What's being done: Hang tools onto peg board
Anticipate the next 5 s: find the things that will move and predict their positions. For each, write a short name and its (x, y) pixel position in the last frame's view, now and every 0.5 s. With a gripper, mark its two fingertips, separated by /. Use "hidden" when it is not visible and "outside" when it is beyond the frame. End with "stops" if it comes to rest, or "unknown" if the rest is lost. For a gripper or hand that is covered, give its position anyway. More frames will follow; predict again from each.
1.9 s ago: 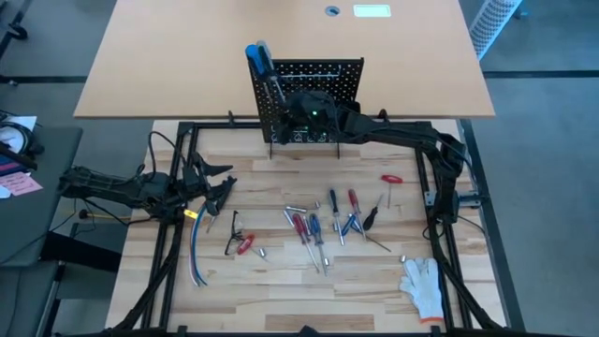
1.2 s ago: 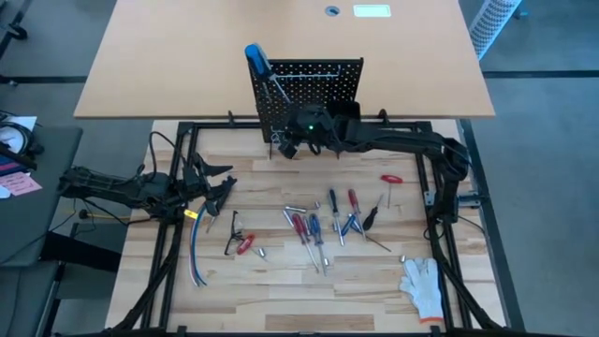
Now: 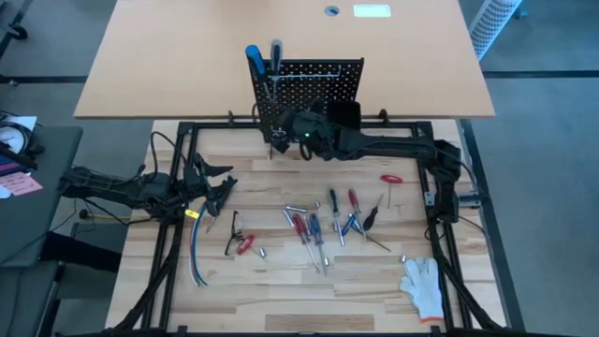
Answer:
small gray and black screwdriver: (336, 213) (336, 213) (336, 213) (336, 213) (336, 213) (336, 213) (336, 213) (337, 214) (330, 212) (300, 191) (296, 147)
short silver socket: (335, 227) (335, 227) (335, 227) (335, 227) hidden hidden (335, 227) (334, 227) (332, 229) (325, 239) (325, 240)
robot's left gripper: (233, 167)/(237, 179) (234, 168)/(238, 179) (234, 168)/(238, 179) (234, 168)/(238, 180) (235, 172)/(239, 184) (242, 194)/(245, 205) (244, 206)/(247, 217) (246, 207)/(249, 217) stops
robot's right gripper: (282, 112)/(282, 111) (273, 128)/(273, 128) (276, 106)/(276, 106) (273, 120)/(273, 120) (283, 186)/(283, 186) (326, 204)/(327, 202) (320, 200)/(331, 191) (324, 201)/(337, 194) (322, 203)/(328, 198) (275, 173)/(279, 166) (279, 89)/(286, 81)

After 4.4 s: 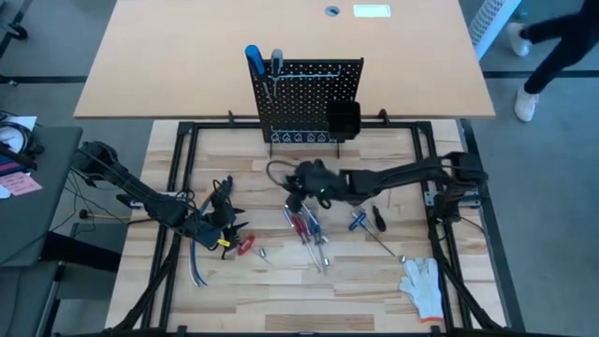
small gray and black screwdriver: (300, 200) (297, 156) (293, 111) (288, 81) (276, 109) (270, 125) (271, 121) (270, 122) stops
robot's right gripper: (280, 184)/(285, 178) (275, 104)/(281, 96) (286, 63)/(294, 57) (276, 79)/(283, 72) (264, 127)/(270, 120) (262, 114)/(269, 108) (263, 112)/(270, 107) (263, 114)/(270, 108) stops

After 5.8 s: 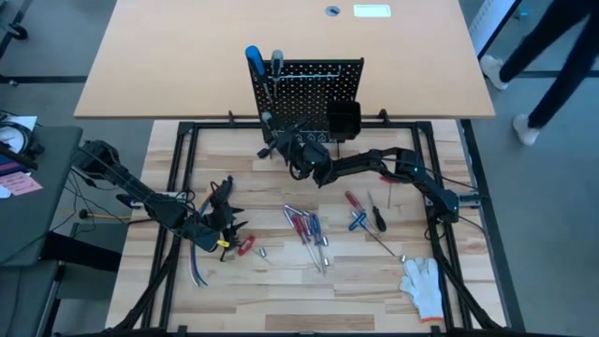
short silver socket: (325, 241) (325, 241) (325, 241) (325, 241) (325, 241) (325, 241) hidden (325, 241) (325, 241) (331, 238) (343, 236)
robot's right gripper: (263, 119)/(270, 113) (262, 124)/(269, 119) (263, 132)/(272, 126) (256, 133)/(268, 121) (252, 147)/(263, 133) (253, 195)/(258, 179) (274, 237)/(277, 219) (300, 231)/(307, 217) (311, 222)/(322, 209) (311, 225)/(323, 214) (311, 226)/(323, 216)

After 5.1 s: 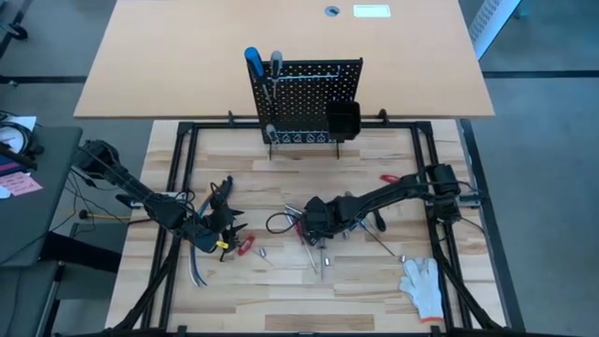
dark blue screwdriver: (321, 245) (321, 245) (321, 245) (316, 239) (311, 222) (305, 164) (300, 105) (297, 67) (291, 65) (285, 64) (283, 64)
short silver socket: (327, 261) (327, 261) (327, 261) (349, 256) (368, 252) (375, 251) (382, 250) stops
robot's right gripper: (311, 222)/(322, 211) (308, 226)/(320, 217) (316, 231)/(329, 224) (319, 234)/(325, 230) (301, 210)/(307, 205) (277, 133)/(283, 126) (286, 77)/(293, 70) (293, 60)/(300, 53) (285, 62)/(291, 55) (279, 58)/(285, 51) (277, 58)/(283, 51)

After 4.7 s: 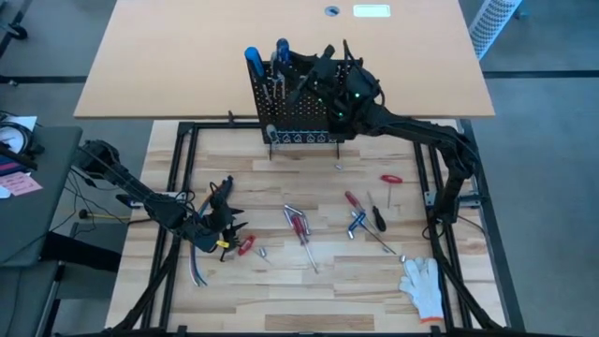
red screwdriver: (359, 209) (359, 209) (359, 209) (359, 209) (359, 209) (359, 209) (359, 209) (359, 209) (359, 209) (358, 207) (318, 195)
short silver socket: (351, 234) (351, 234) (351, 234) (351, 234) (351, 234) (351, 234) (351, 234) (351, 234) (351, 234) (351, 234) (349, 247)
long silver socket: (357, 217) (357, 217) (357, 217) (357, 217) (357, 217) (357, 217) (357, 217) (357, 217) (357, 217) (357, 217) (348, 229)
robot's right gripper: (278, 58)/(284, 51) (278, 58)/(284, 50) (281, 55)/(289, 47) (282, 57)/(290, 50) (282, 65)/(292, 56) (285, 69)/(299, 55) (298, 141)/(306, 120) (322, 216)/(329, 200) (343, 203)/(355, 193) (348, 205)/(353, 199) (304, 193)/(307, 189)

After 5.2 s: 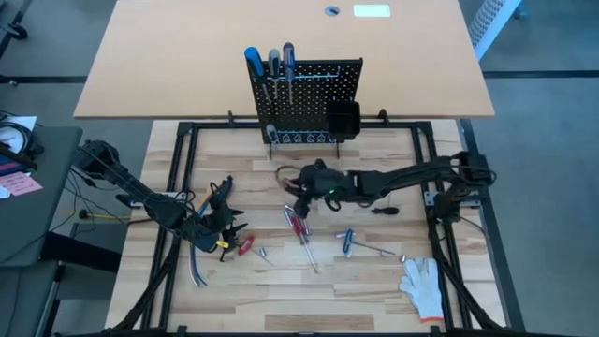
red screwdriver: (299, 189) (287, 109) (304, 69) stops
short silver socket: (383, 254) (380, 262) (381, 272) (379, 281) (379, 287) (379, 293) (379, 298) (379, 300) (379, 296) stops
short silver socket: (348, 253) (368, 263) (375, 266) stops
robot's right gripper: (284, 186)/(286, 181) (283, 100)/(287, 93) (302, 58)/(307, 53) (304, 57)/(309, 53) (302, 63)/(311, 56) (304, 87)/(312, 77) (347, 175)/(353, 168) (384, 202)/(390, 197) (393, 196)/(399, 182) (394, 182)/(400, 171) (390, 190)/(394, 179)

